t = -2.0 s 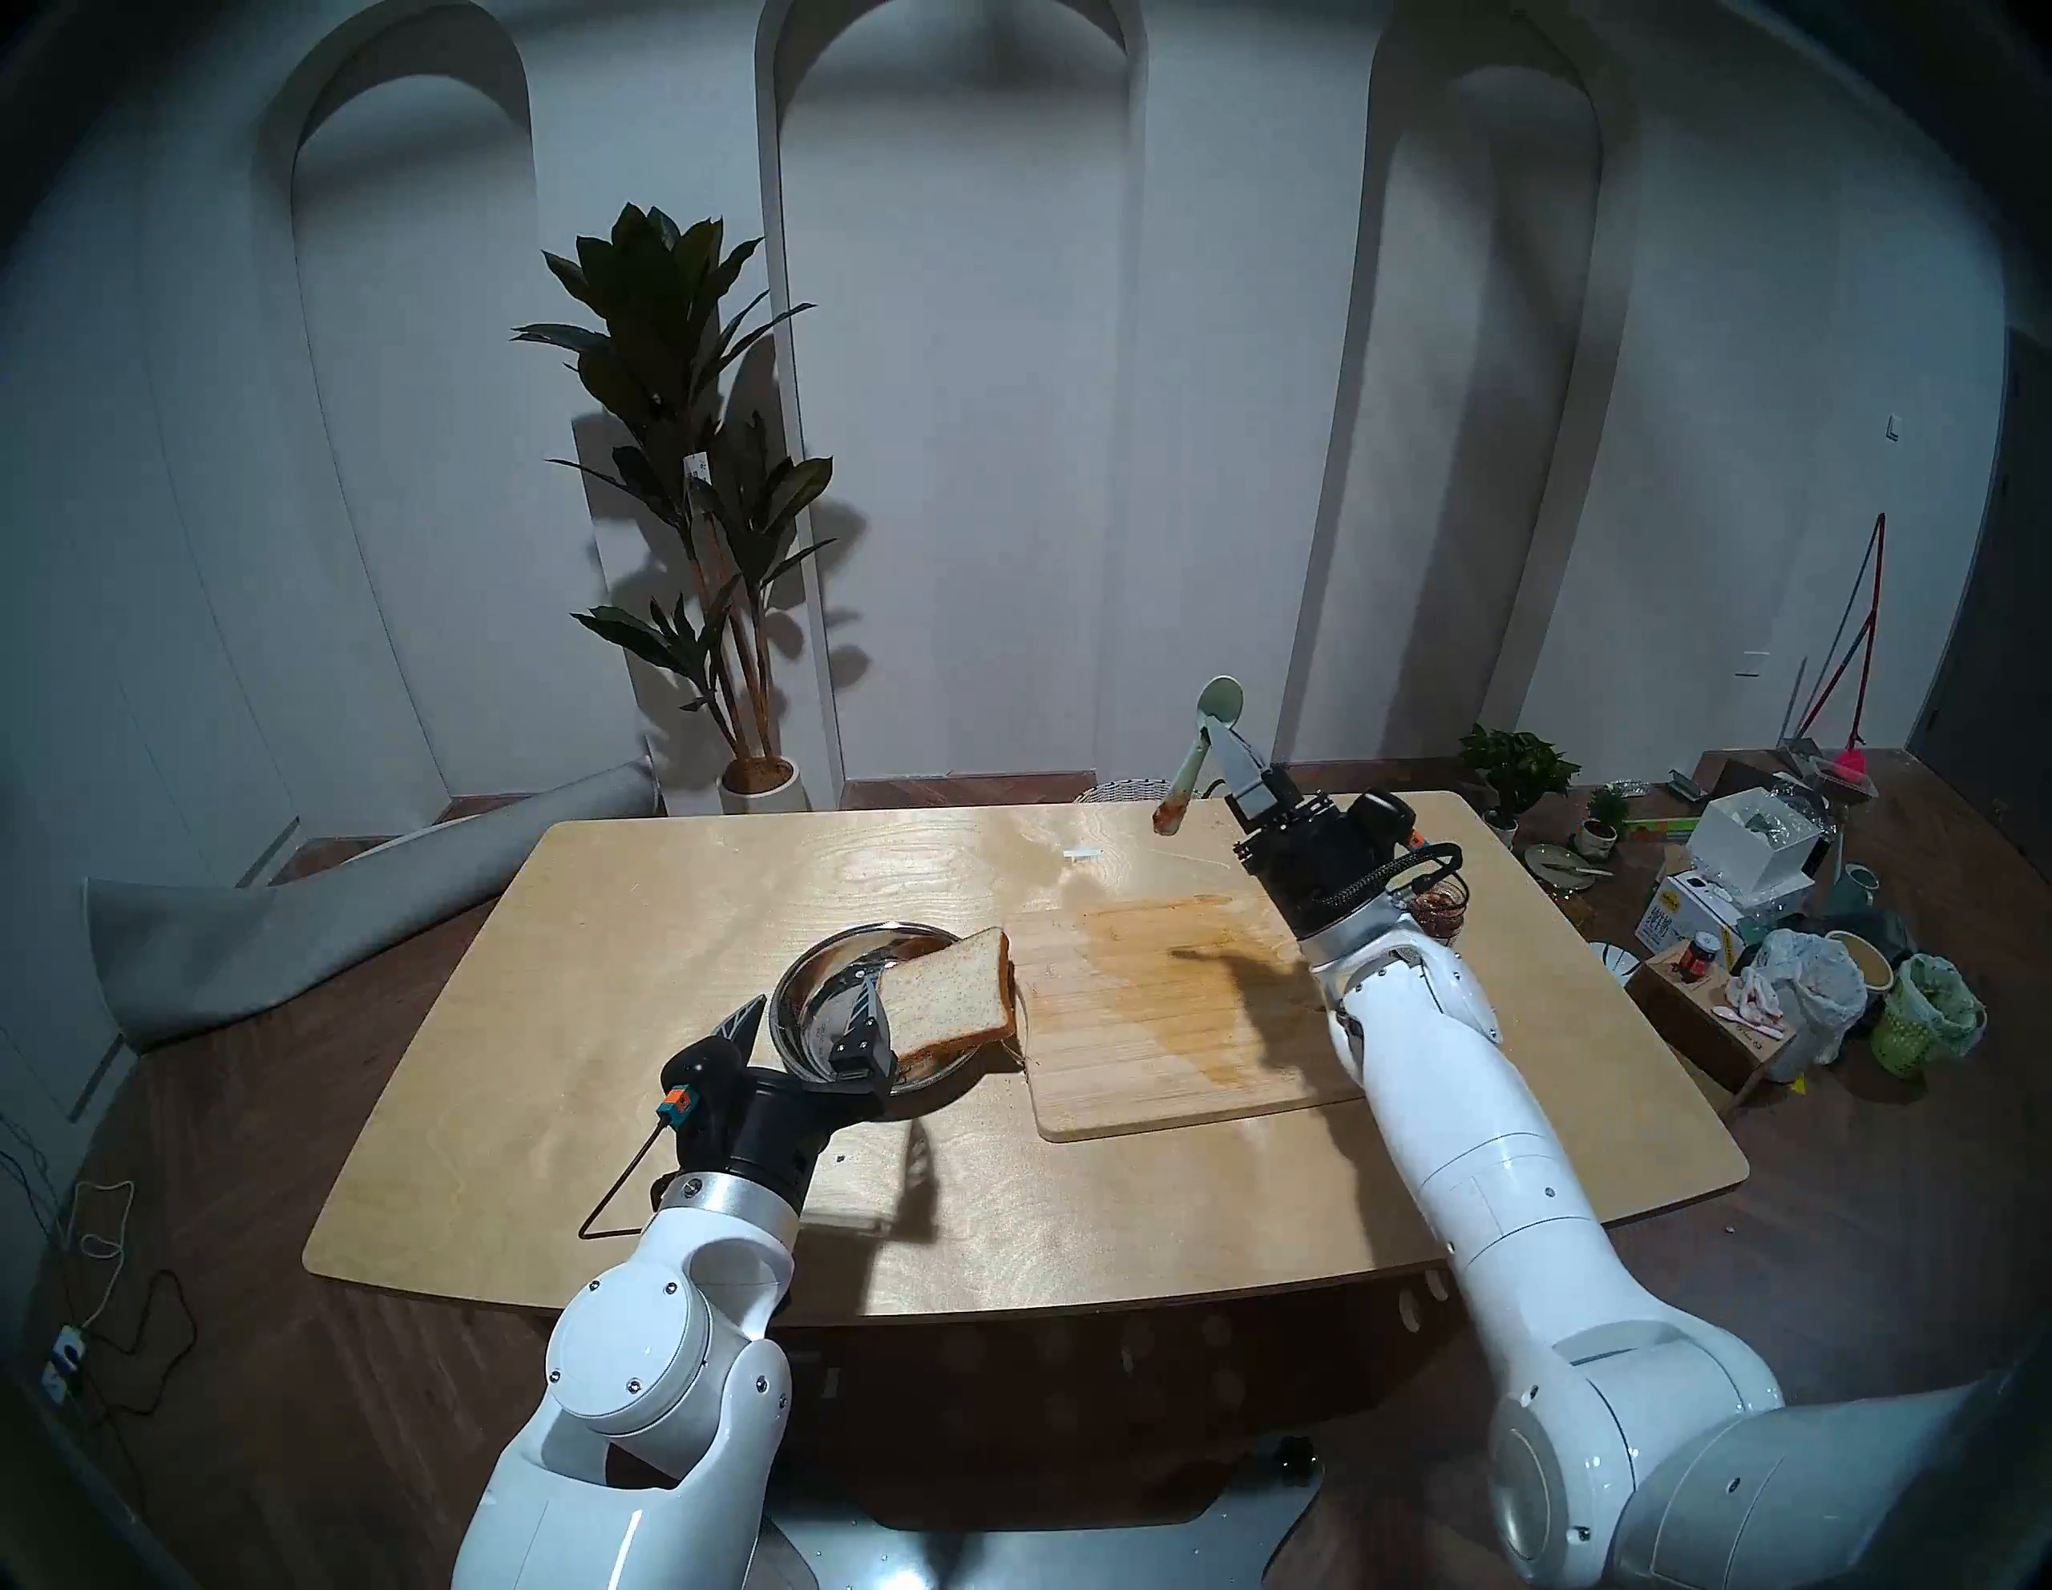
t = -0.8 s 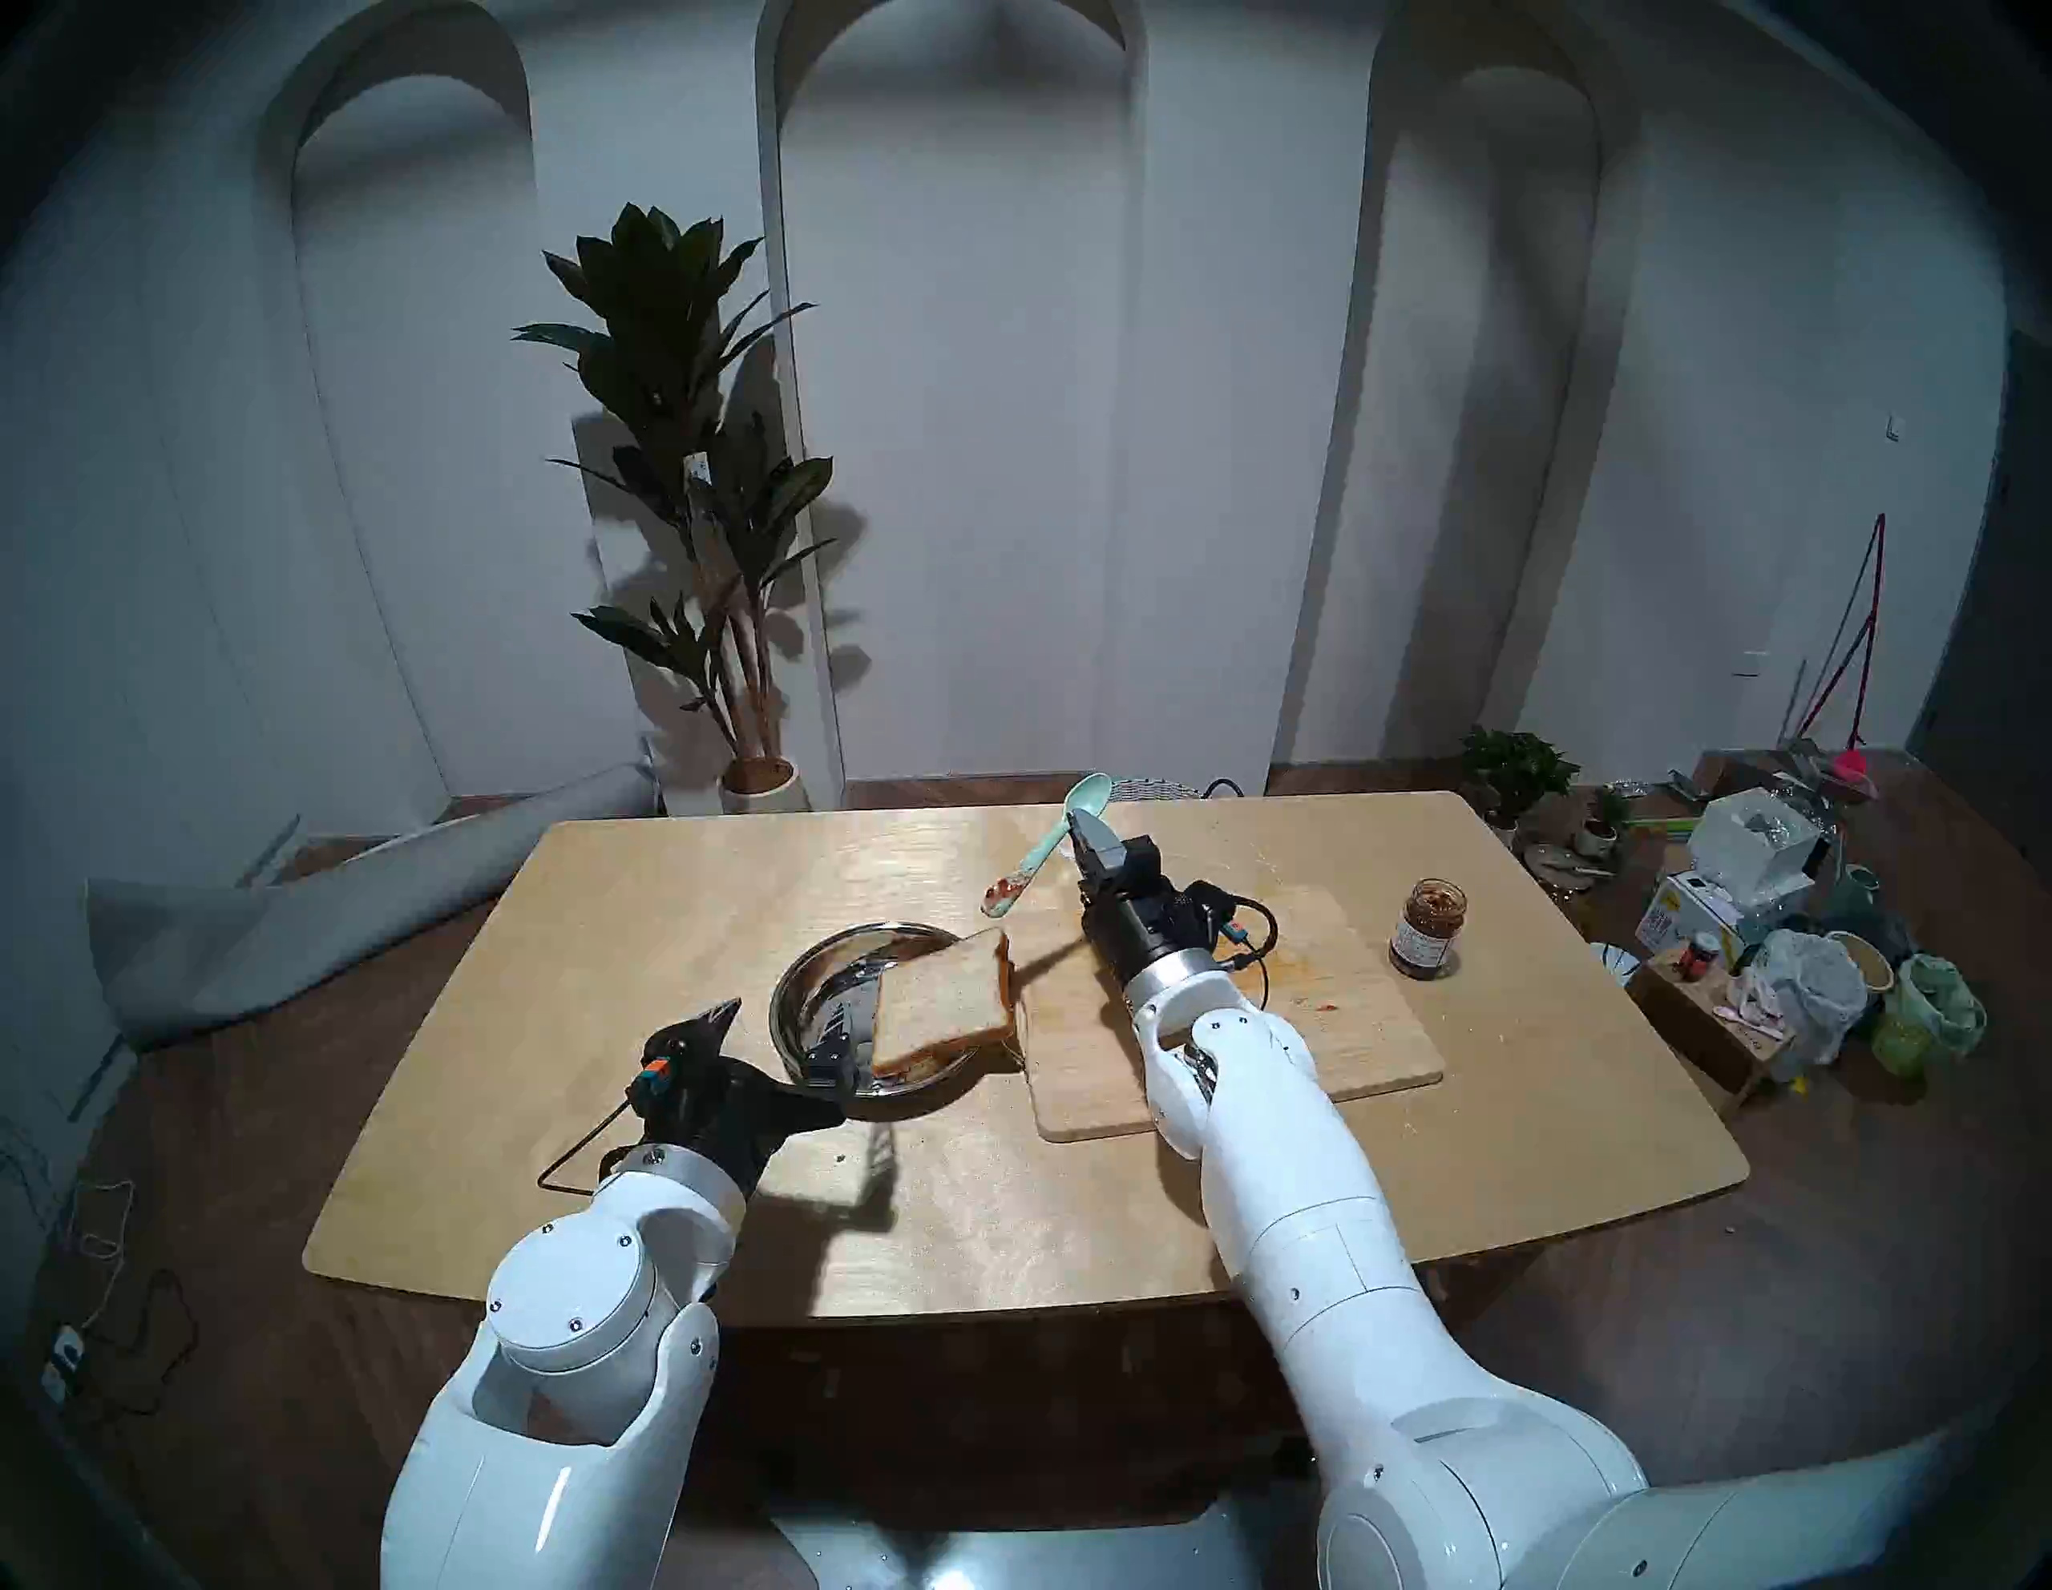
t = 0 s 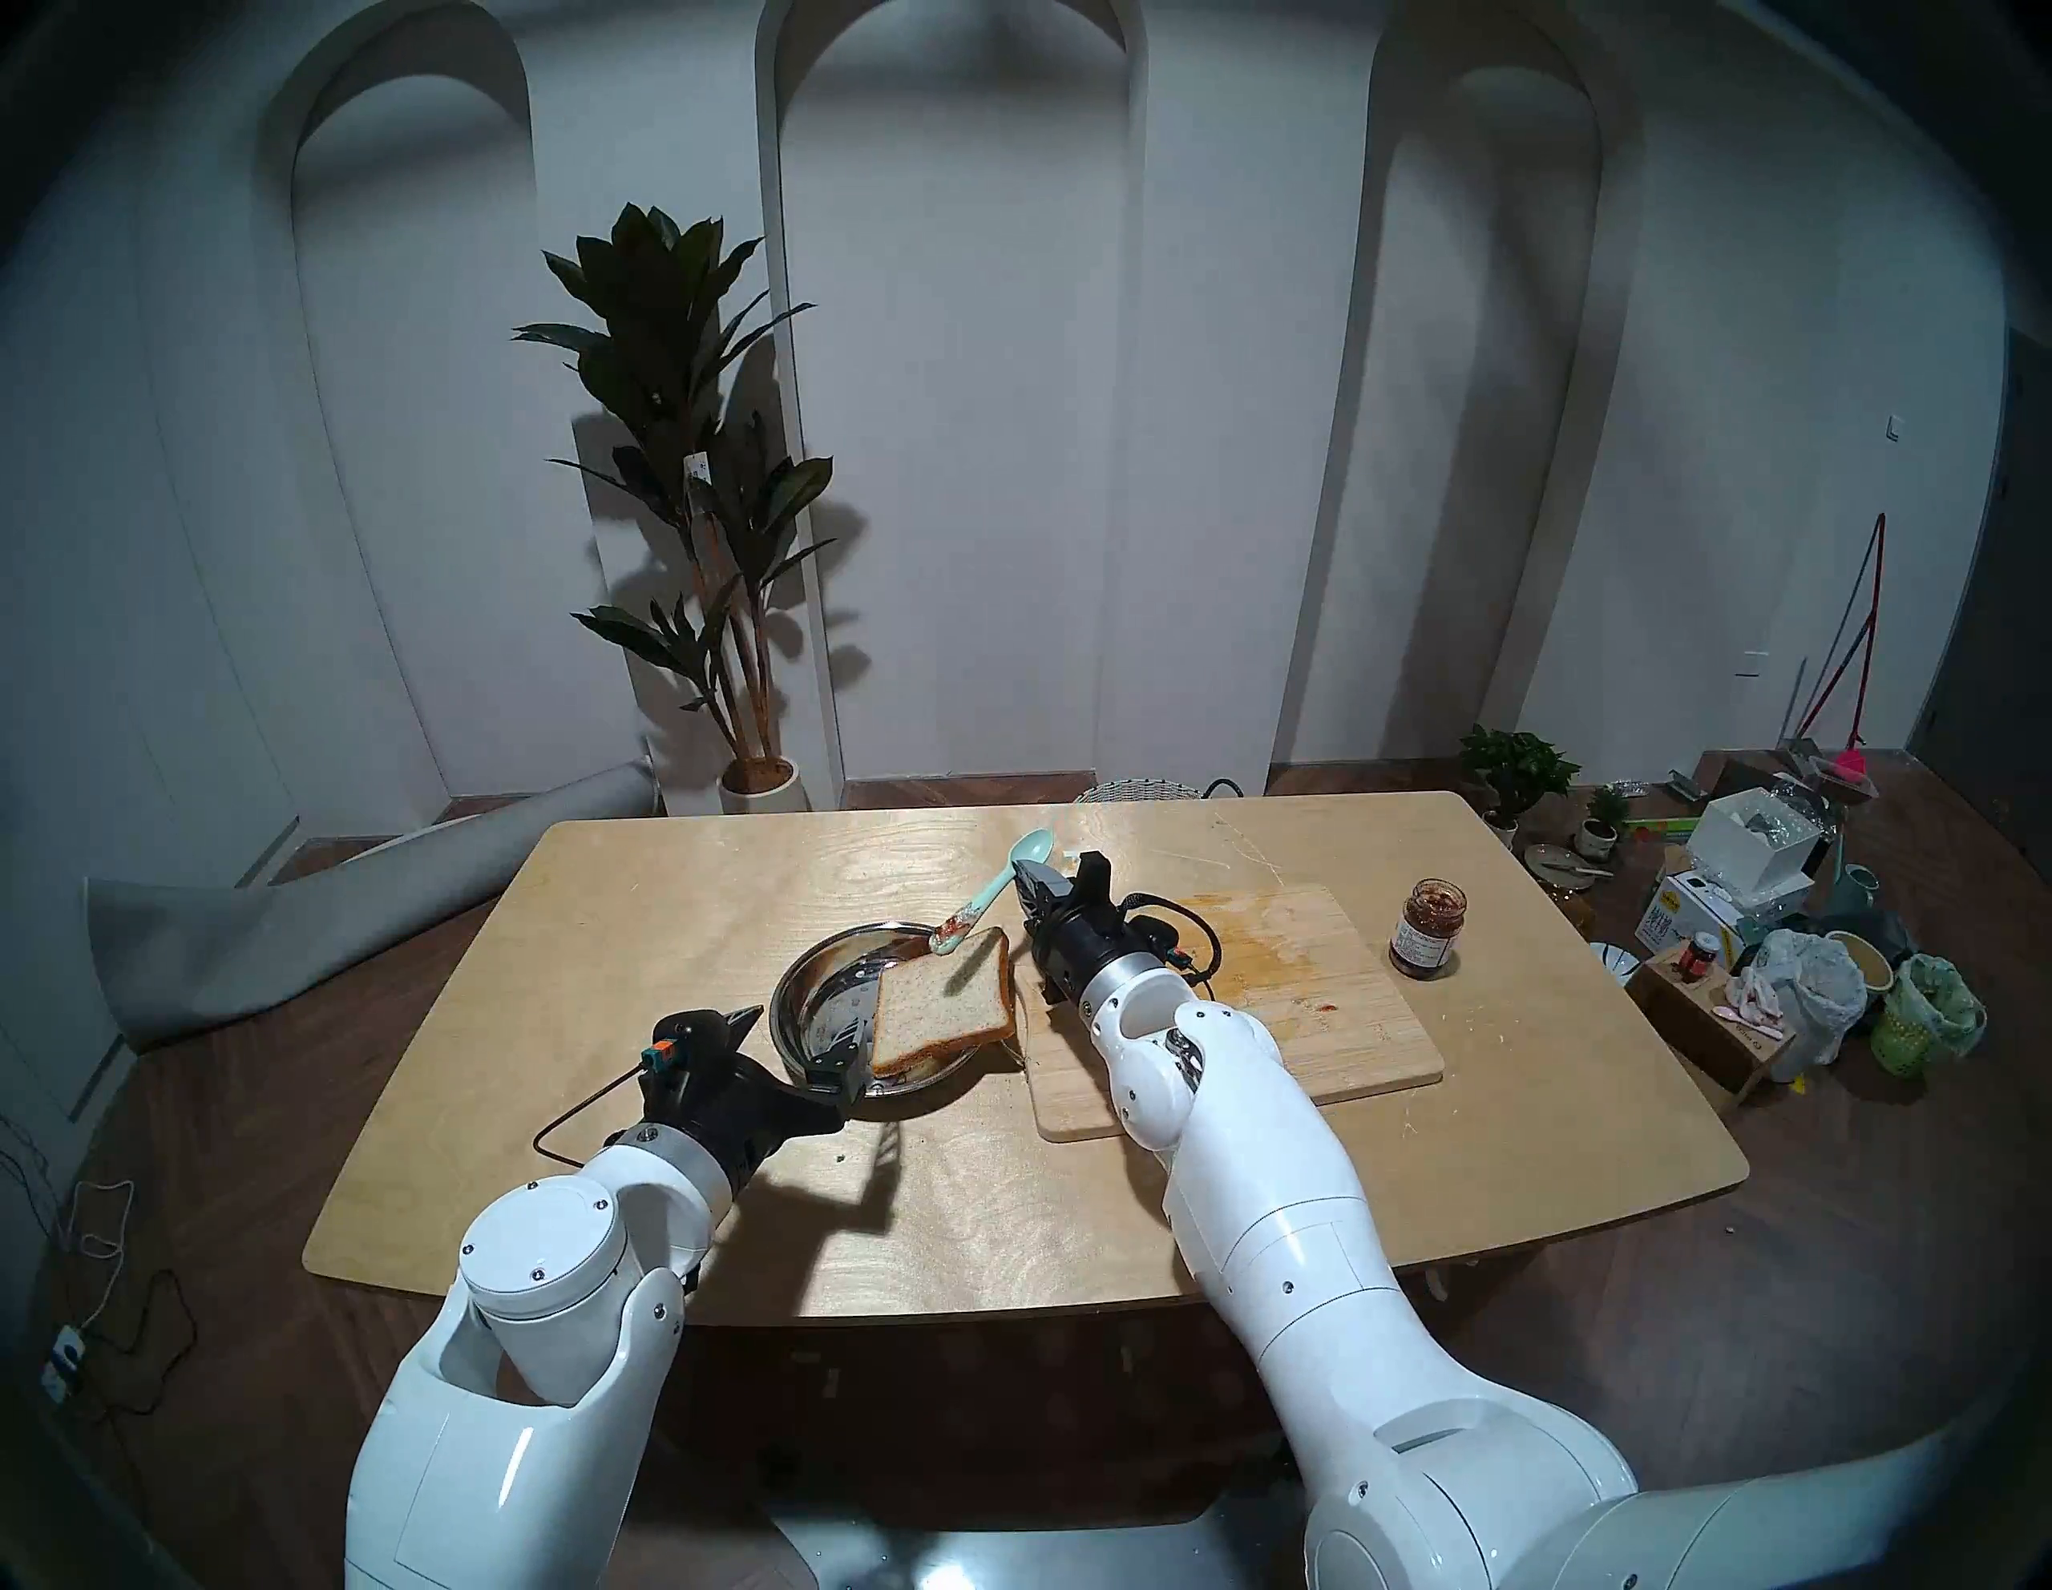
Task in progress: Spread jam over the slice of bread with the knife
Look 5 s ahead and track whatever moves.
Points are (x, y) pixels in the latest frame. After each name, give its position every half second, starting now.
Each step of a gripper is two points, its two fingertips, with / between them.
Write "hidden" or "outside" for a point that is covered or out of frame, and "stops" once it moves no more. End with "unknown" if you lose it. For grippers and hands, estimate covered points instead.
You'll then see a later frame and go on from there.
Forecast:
mint green spoon-like spreader: (997, 885) (1000, 898) (1007, 906) (1012, 916) (1038, 930) (1051, 948) (1050, 952) (1036, 943) (1028, 946) (1020, 949) (1013, 937)
robot's left gripper: (758, 1013)/(851, 1021) (773, 1017)/(863, 1026) (714, 1022)/(796, 1010) (733, 1054)/(798, 1021) (750, 1062)/(813, 1026) (764, 1058)/(827, 1020) (774, 1056)/(827, 1024) (791, 1048)/(812, 1036) stops
robot's right gripper: (1004, 866)/(1004, 863) (1011, 880)/(1012, 878) (1018, 895)/(1018, 892) (1027, 902)/(1028, 899) (1065, 914)/(1066, 912) (1083, 937)/(1084, 934) (1072, 940)/(1073, 937) (1045, 919)/(1045, 916) (1048, 935)/(1048, 933) (1033, 926)/(1033, 924) (1014, 928)/(1014, 926)

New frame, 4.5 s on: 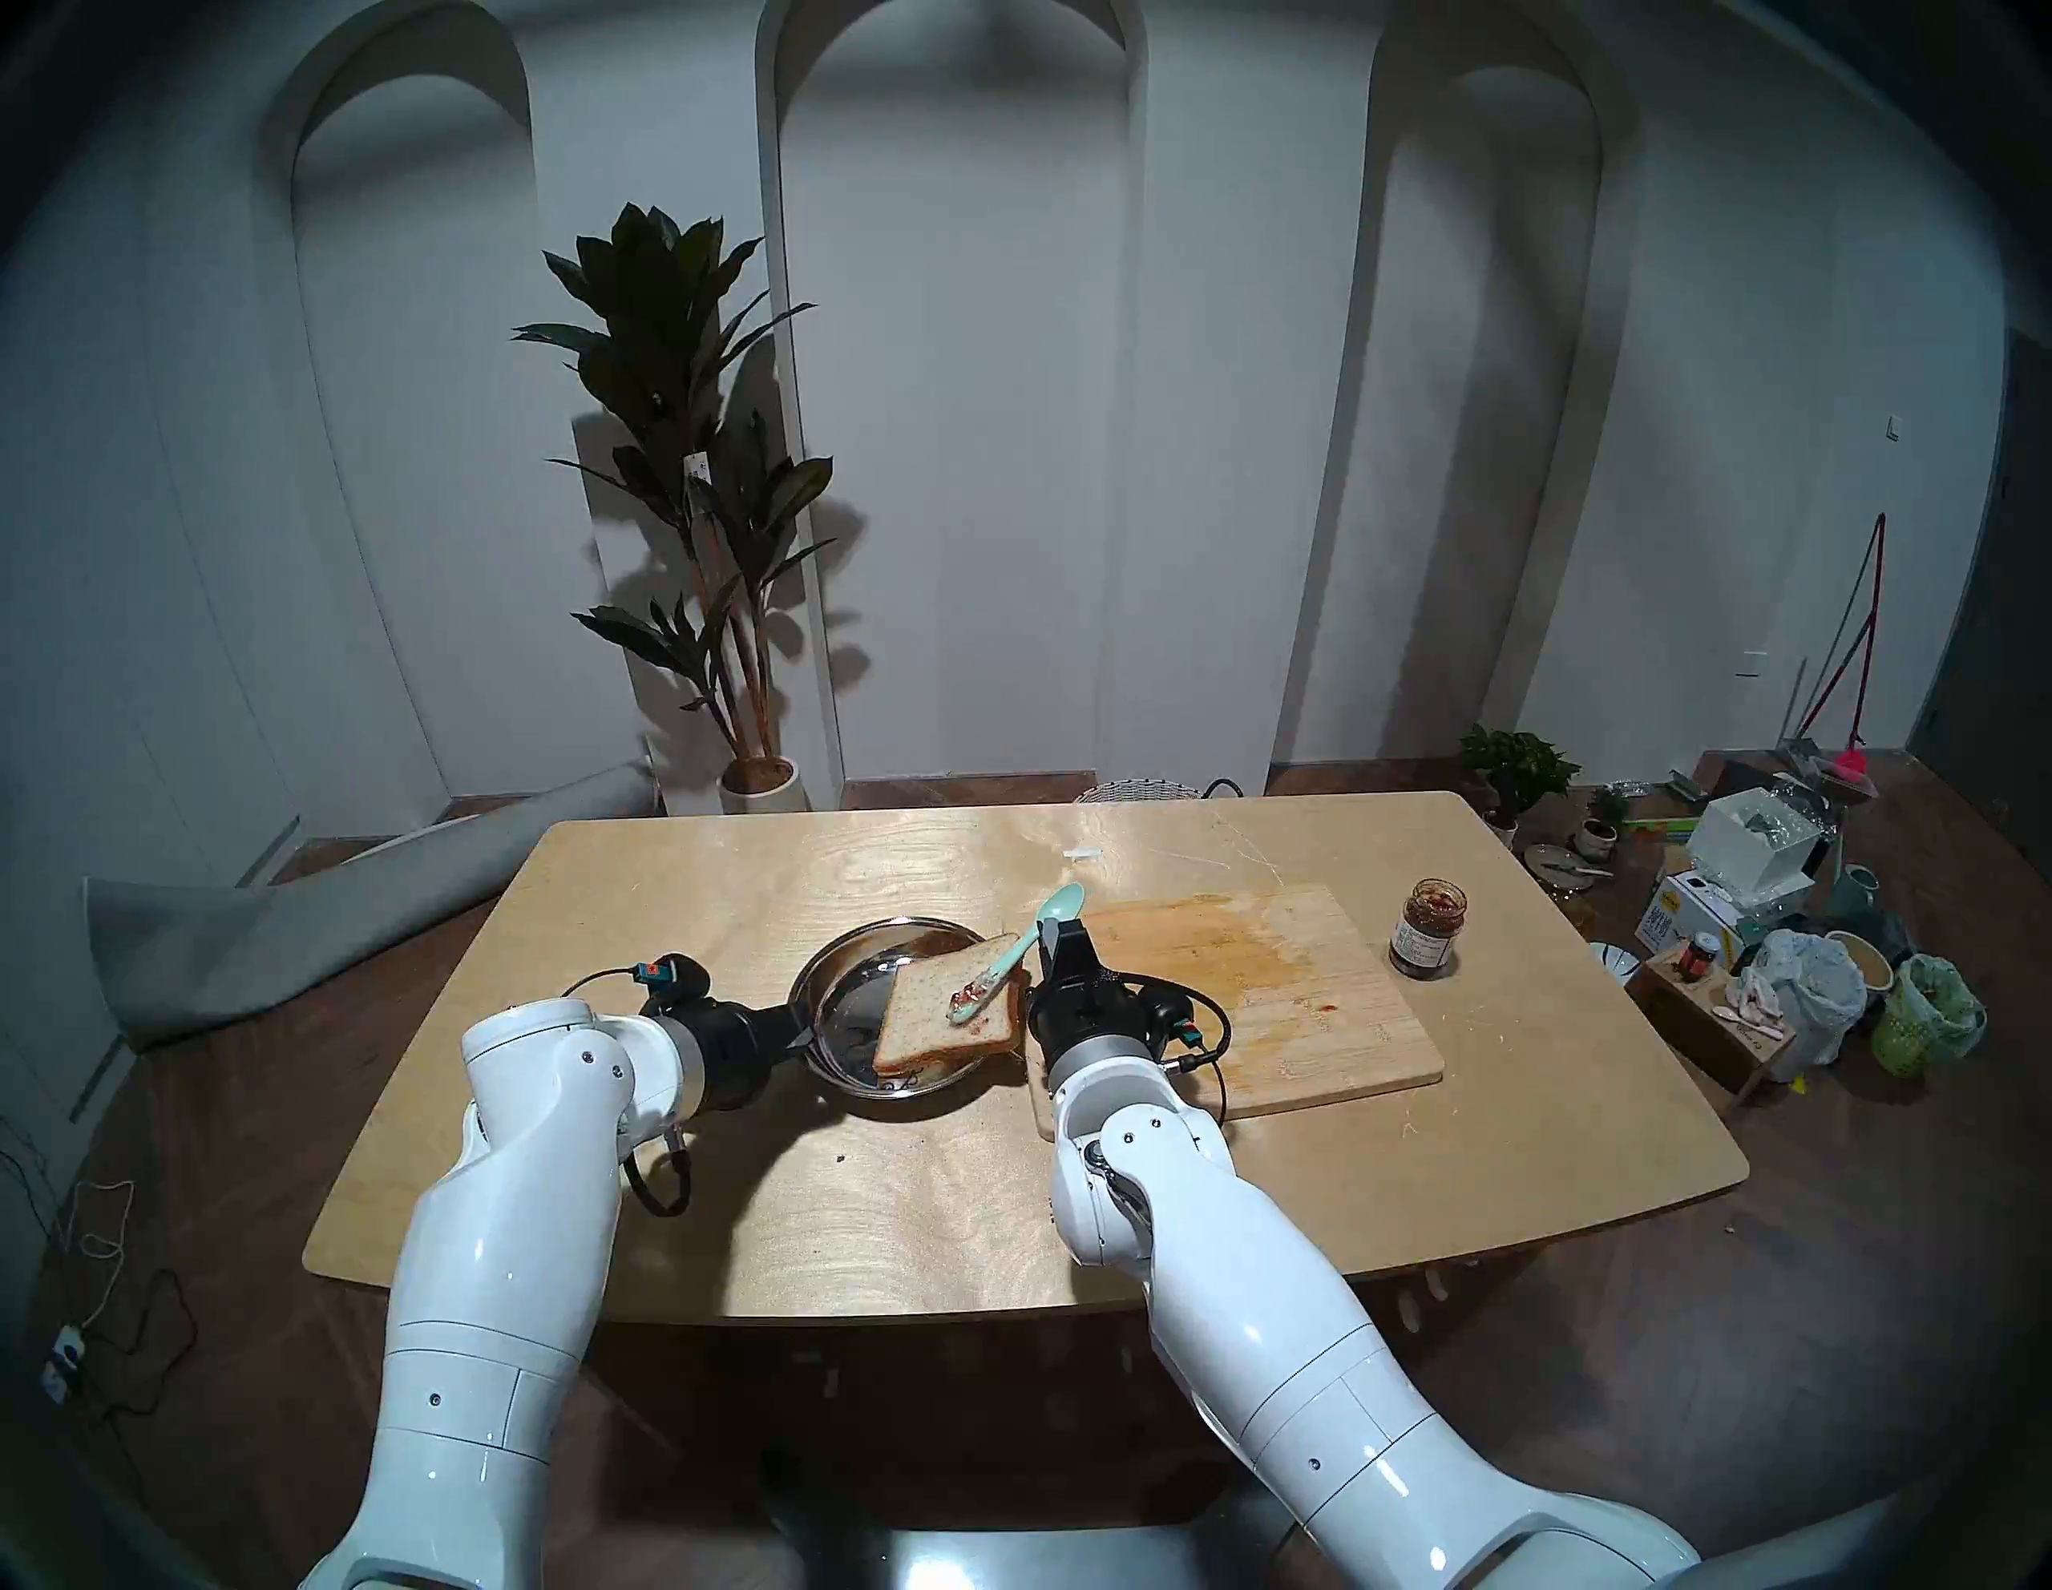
mint green spoon-like spreader: (1020, 949) (1013, 937) (1007, 924) (1003, 924) (1002, 941) (1000, 958) (997, 960) (996, 962) (1009, 959) (1037, 946) (1060, 932)
robot's right gripper: (1033, 926)/(1033, 924) (1014, 928)/(1014, 926) (1016, 909)/(1016, 907) (998, 907)/(997, 904) (997, 924)/(996, 921) (1014, 934)/(1013, 931) (1001, 940)/(1000, 937) (1009, 932)/(1008, 930) (1027, 931)/(1025, 929) (1059, 924)/(1058, 922) (1079, 910)/(1078, 908)

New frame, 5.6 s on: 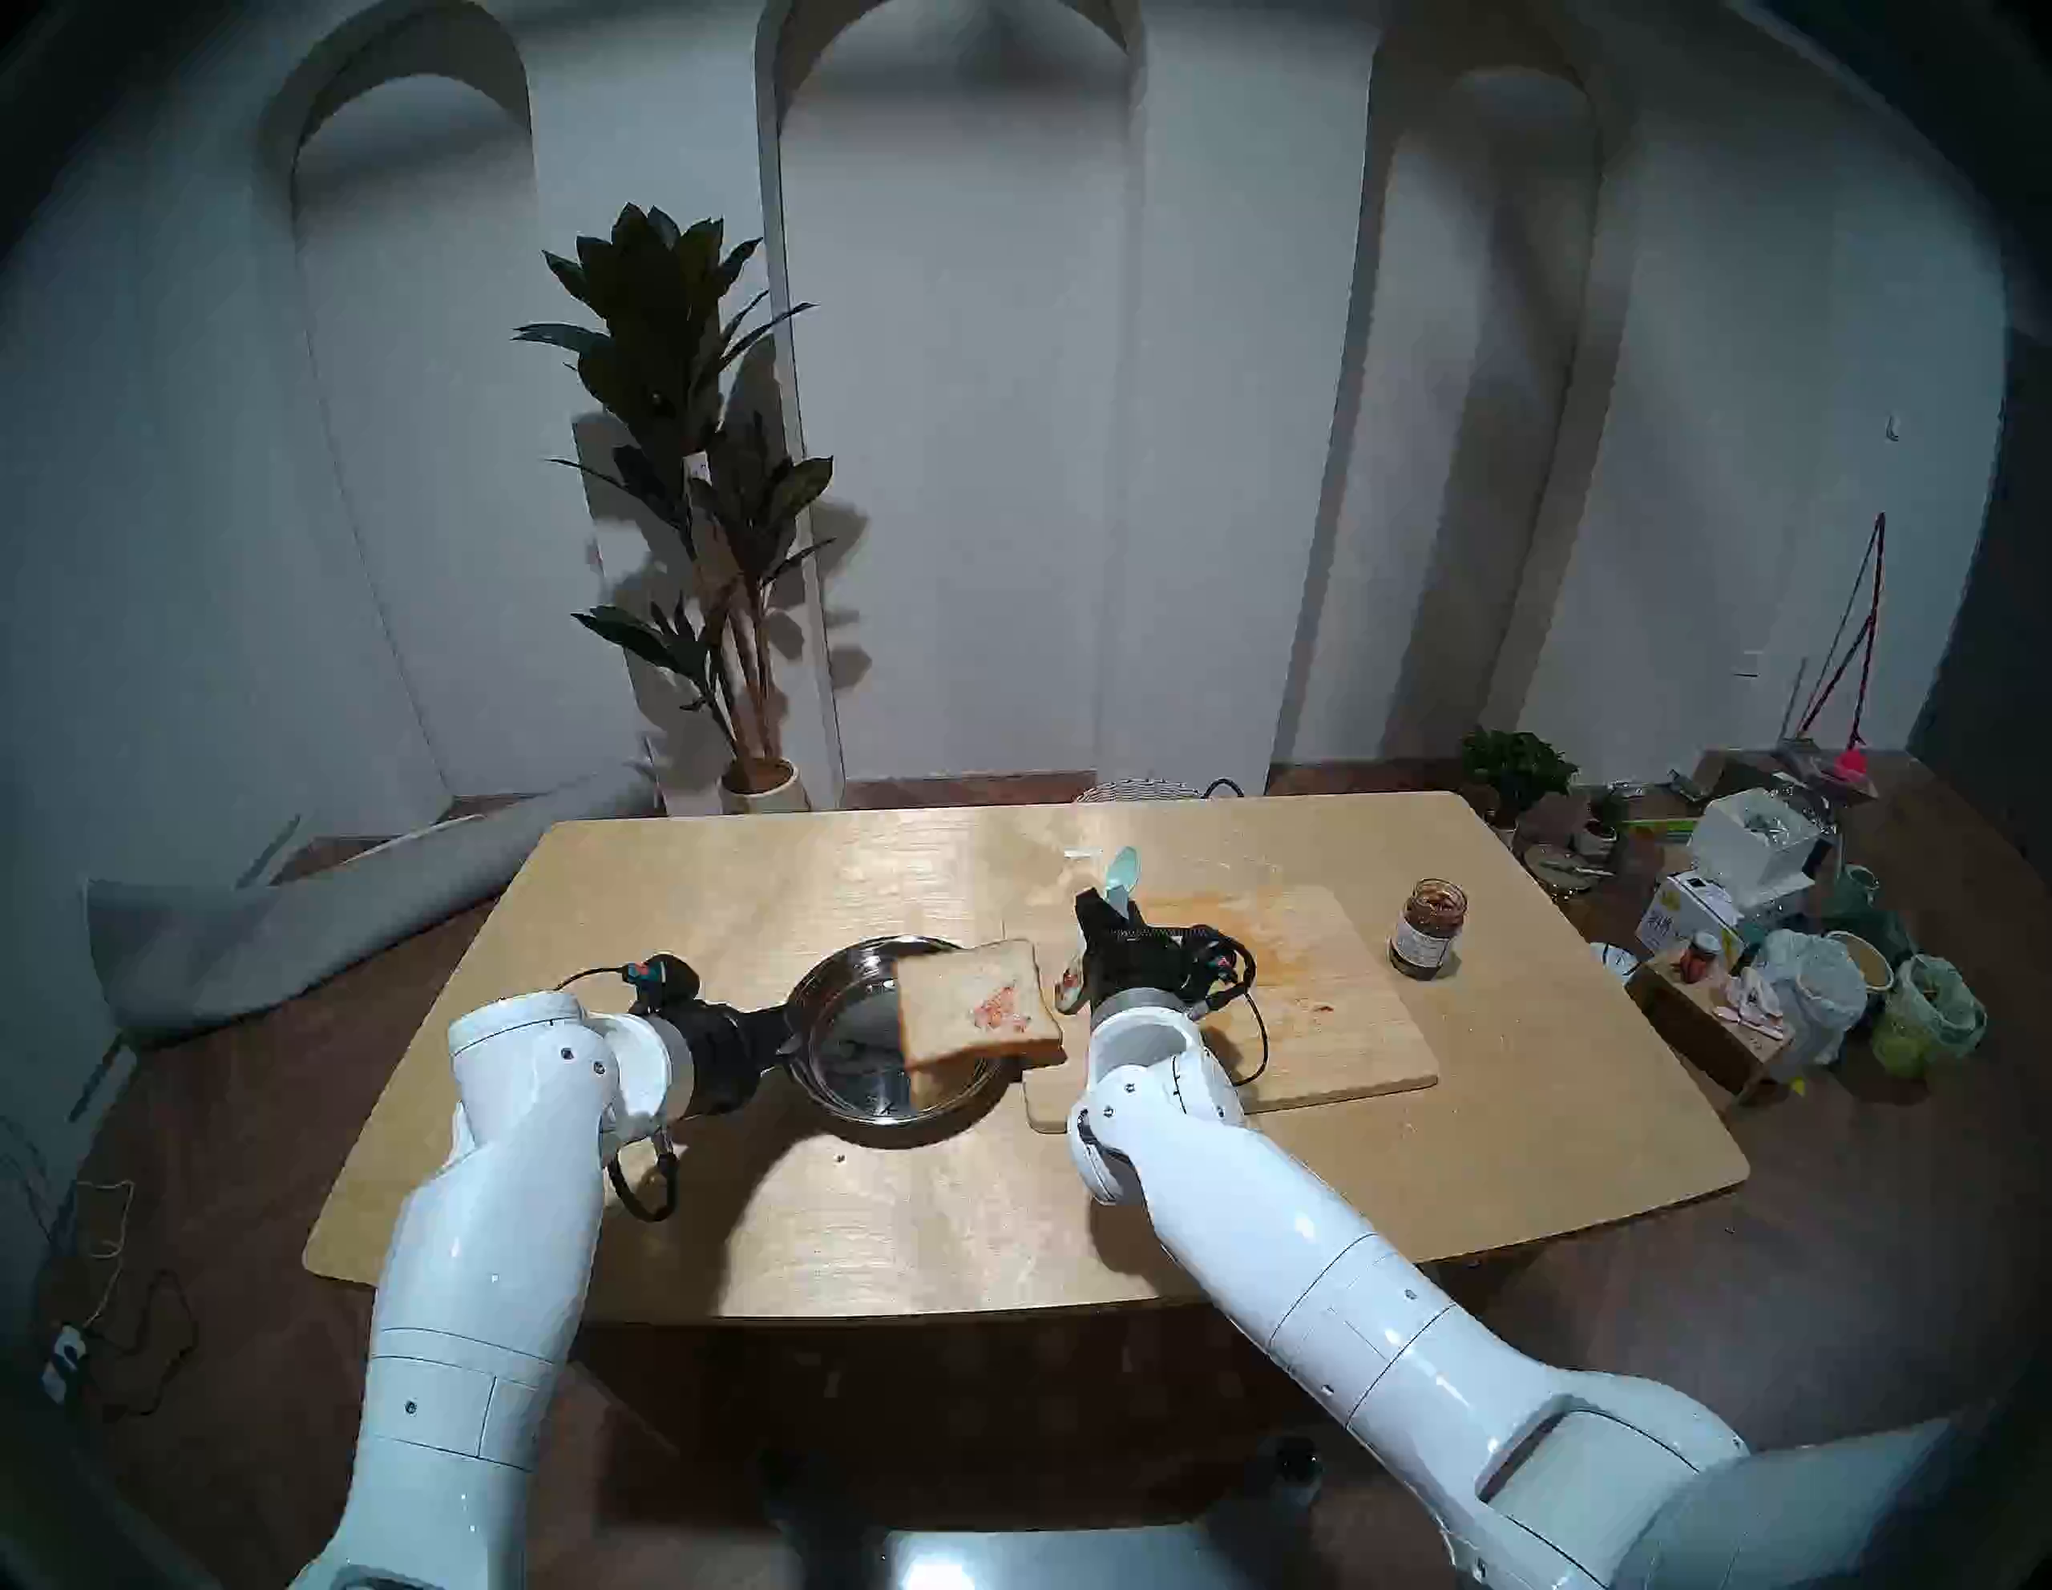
mint green spoon-like spreader: (1100, 920) (1113, 891) (1076, 875) (1043, 877) (1013, 892) (997, 899) (1001, 903) (1023, 901) (1064, 887) (1104, 866) (1140, 822)
robot's left gripper: (787, 1045)/(790, 1044) (787, 1044)/(790, 1043) (788, 1038)/(791, 1037) (790, 1034)/(792, 1033) (790, 1033)/(792, 1032) (790, 1032)/(792, 1031) (789, 1032)/(791, 1031) (789, 1030)/(791, 1029) (788, 1029)/(791, 1028) (790, 1029)/(792, 1028) (753, 1027)/(821, 991)
robot's right gripper: (1107, 890)/(1105, 888) (1122, 855)/(1121, 853) (1115, 824)/(1115, 821) (1051, 849)/(1050, 847) (1013, 860)/(1012, 858) (1003, 870)/(1001, 869) (1005, 874)/(1003, 872) (1025, 873)/(1024, 872) (1073, 859)/(1072, 857) (1104, 829)/(1102, 827) (1144, 775)/(1143, 773)

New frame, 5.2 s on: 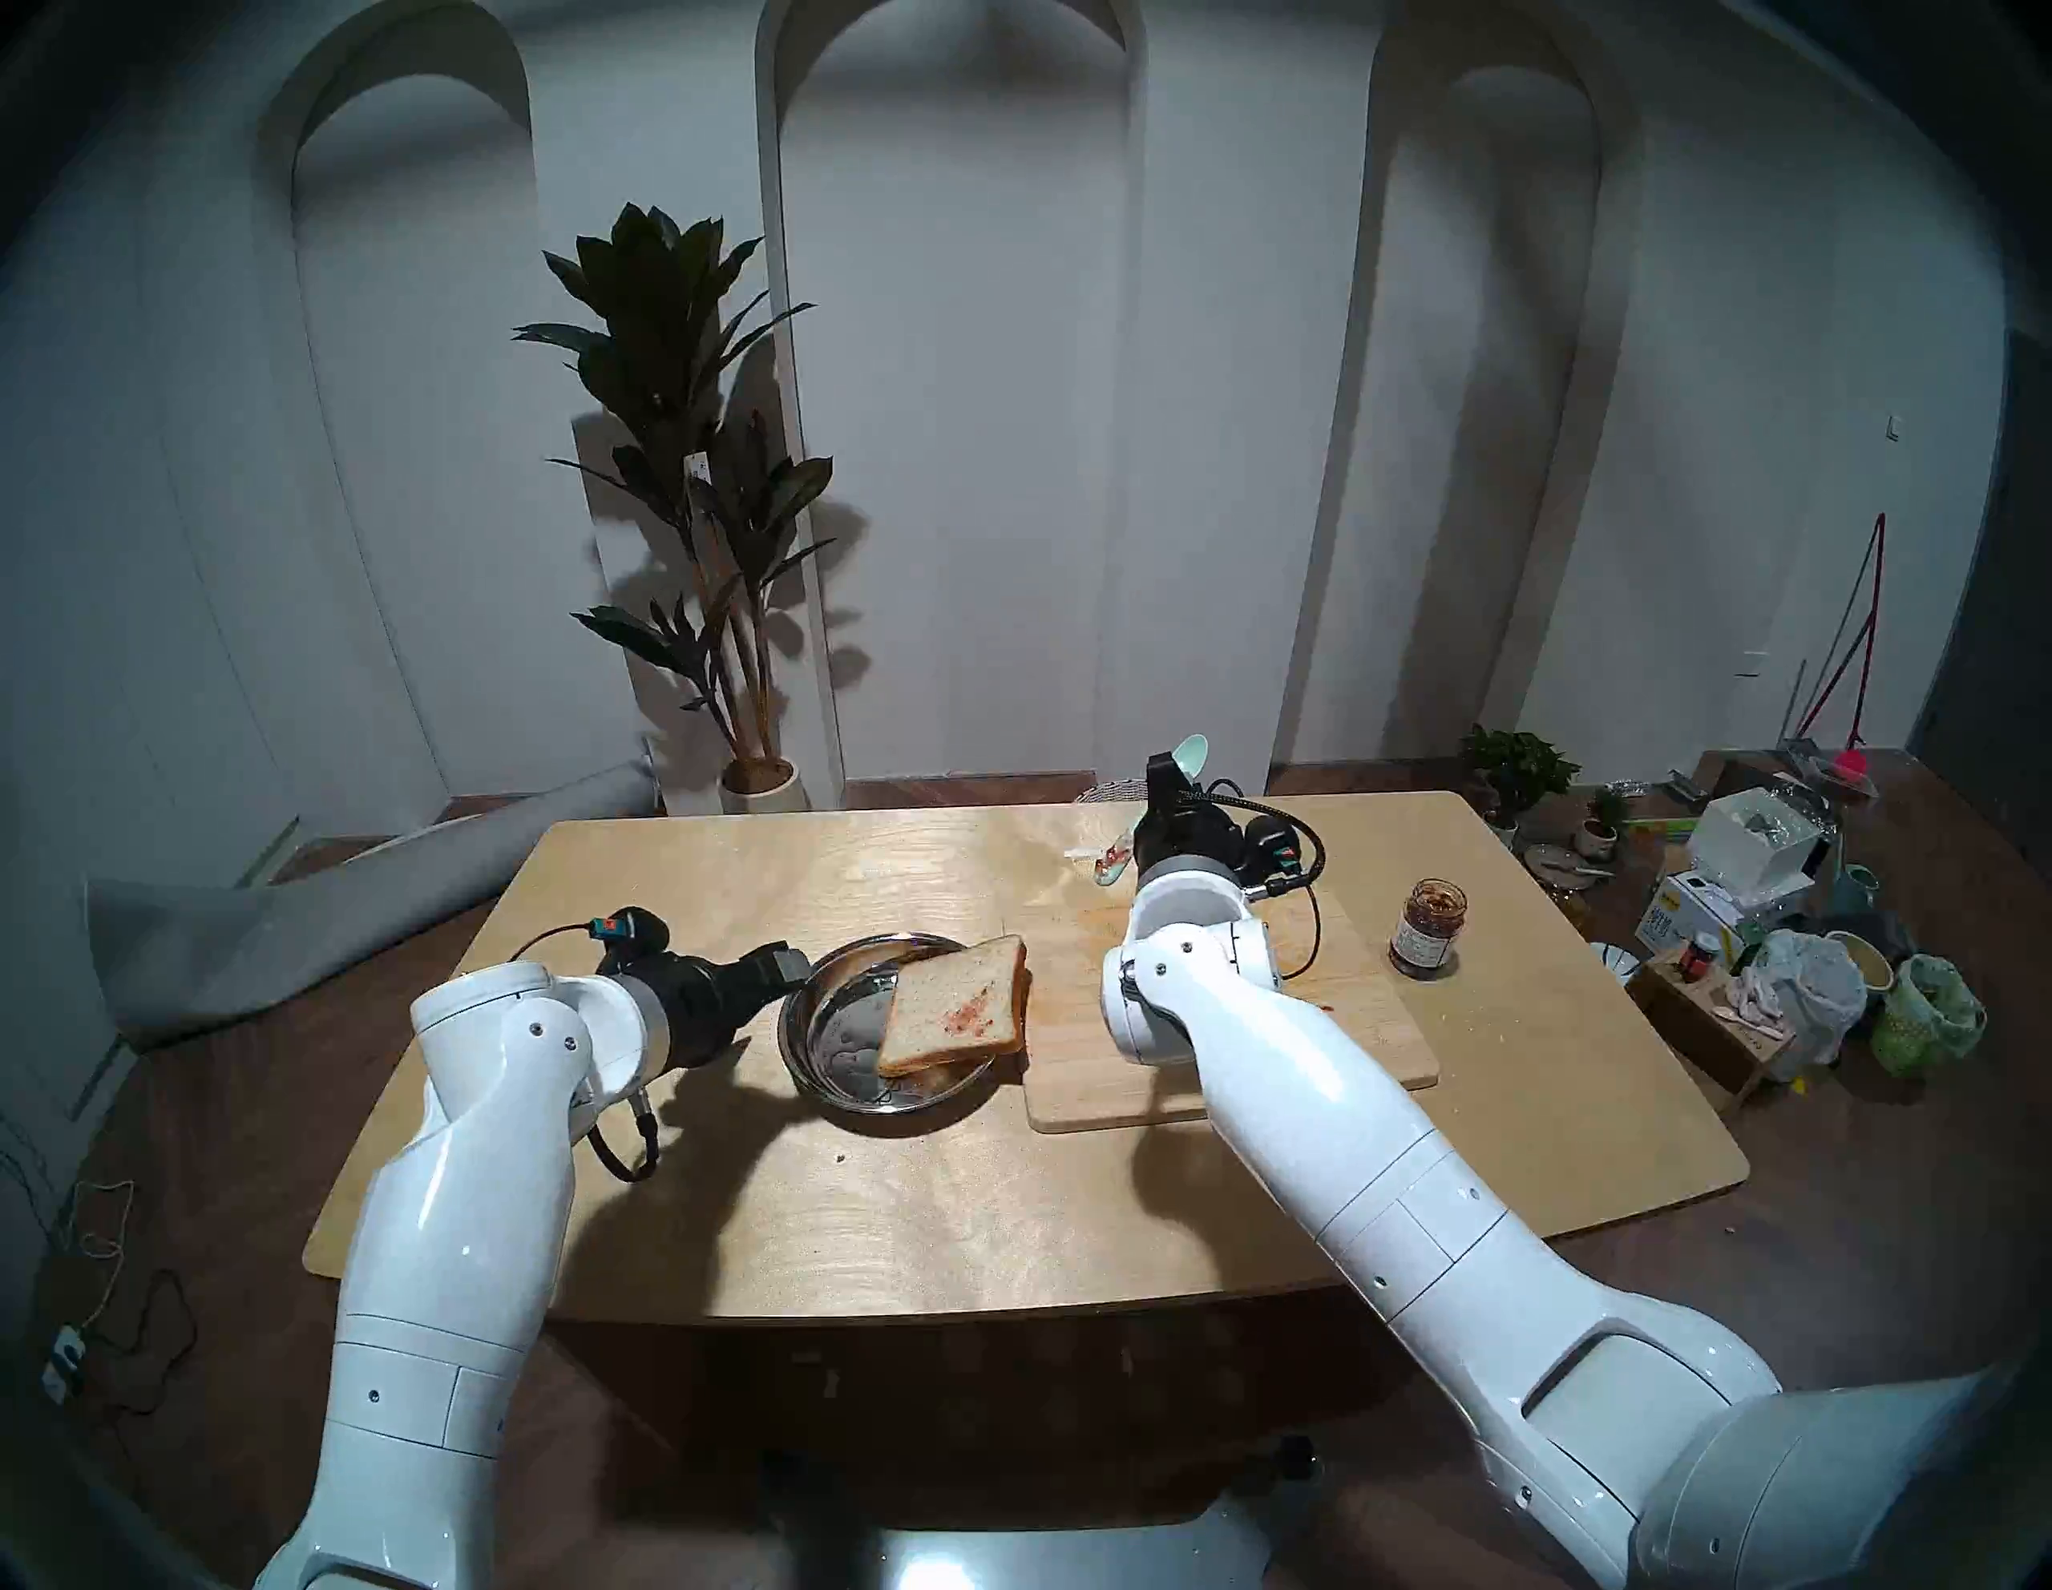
mint green spoon-like spreader: (1154, 805) (1244, 821) (1384, 879) (1489, 936) (1540, 957) (1545, 957) (1529, 959) (1487, 971) (1460, 970) (1438, 971) (1422, 984)
robot's left gripper: (727, 1005)/(796, 969) (679, 916)/(749, 878) (693, 885)/(762, 844) (708, 913)/(776, 869) (679, 924)/(747, 874) (646, 921)/(713, 866) (617, 921)/(685, 865) (588, 910)/(656, 853) (602, 903)/(672, 851) (650, 891)/(728, 853) (662, 891)/(740, 856)
robot's right gripper: (1168, 777)/(1167, 774) (1264, 799)/(1264, 796) (1406, 858)/(1407, 855) (1509, 926)/(1510, 923) (1544, 956)/(1545, 953) (1538, 963)/(1540, 960) (1534, 951)/(1536, 949) (1499, 974)/(1500, 972) (1464, 961)/(1466, 959) (1448, 964)/(1449, 962) (1439, 975)/(1441, 973)

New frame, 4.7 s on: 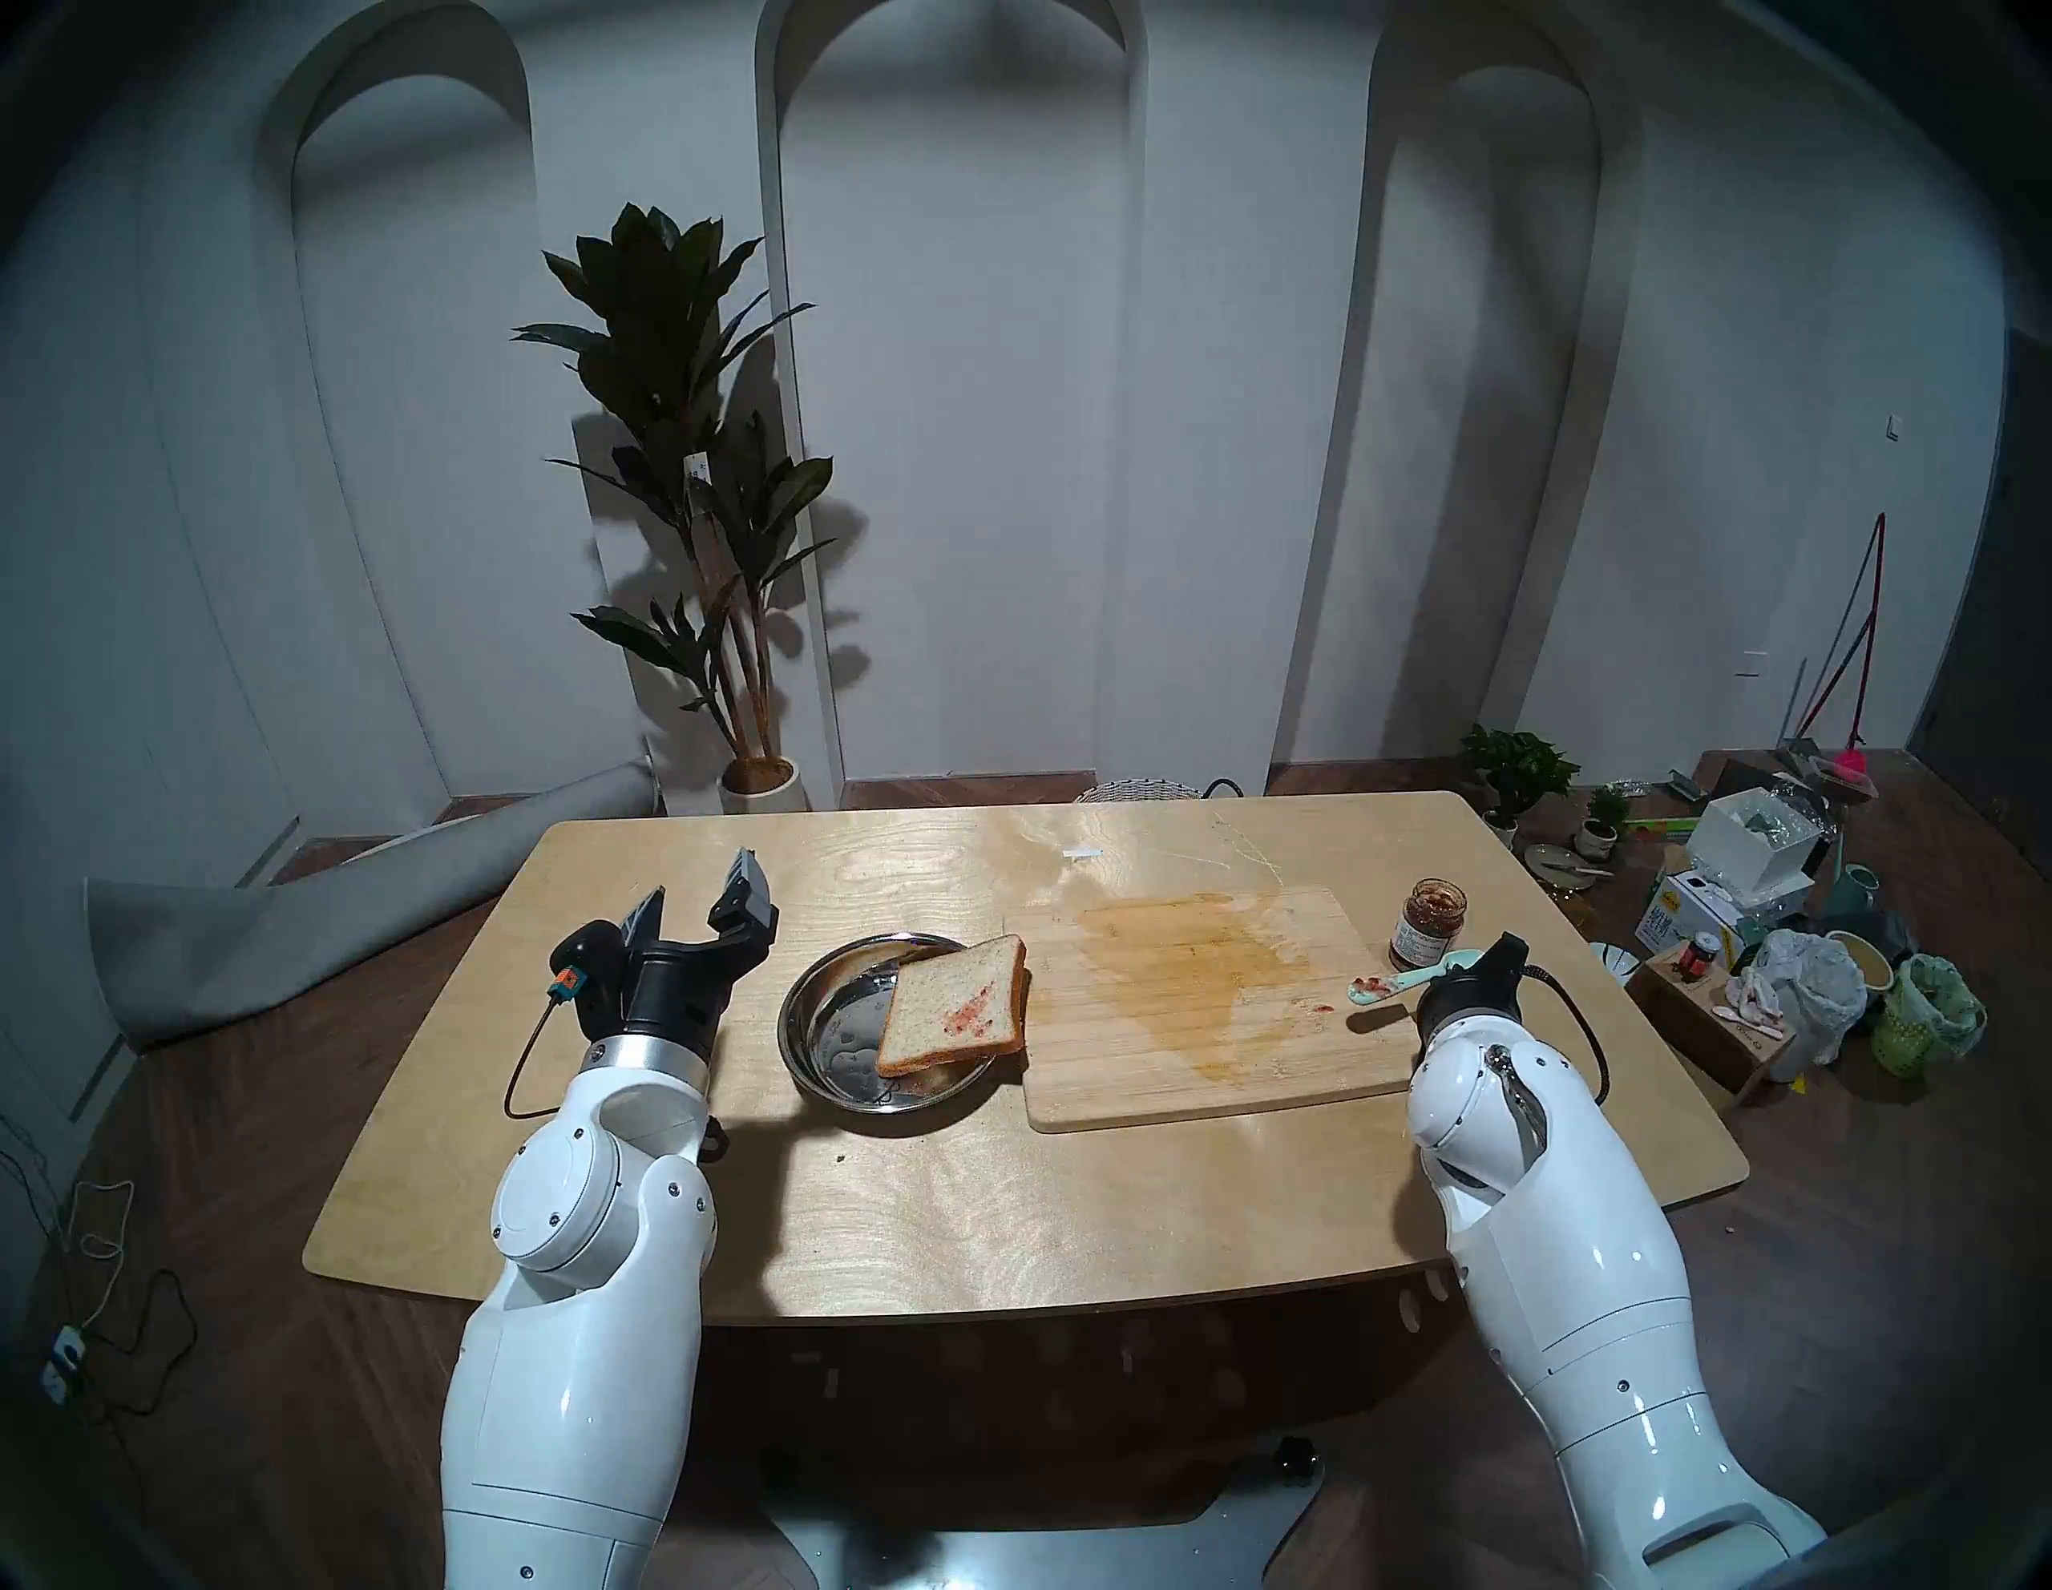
robot's left gripper: (655, 891)/(734, 855) (665, 892)/(742, 857) (665, 895)/(740, 859) (665, 897)/(738, 859) (661, 894)/(735, 857) (649, 893)/(721, 852) (663, 884)/(741, 851) (653, 889)/(734, 858) (646, 897)/(727, 865) (633, 892)/(721, 865) (612, 917)/(705, 898)
robot's right gripper: (1441, 967)/(1442, 965) (1439, 978)/(1441, 976) (1440, 986)/(1442, 984) (1430, 984)/(1431, 981) (1409, 989)/(1444, 925) (1425, 1011)/(1466, 937) (1383, 943)/(1422, 864) (1361, 845)/(1362, 761) (1346, 843)/(1292, 794) (1319, 814)/(1241, 813) (1309, 841)/(1238, 824)

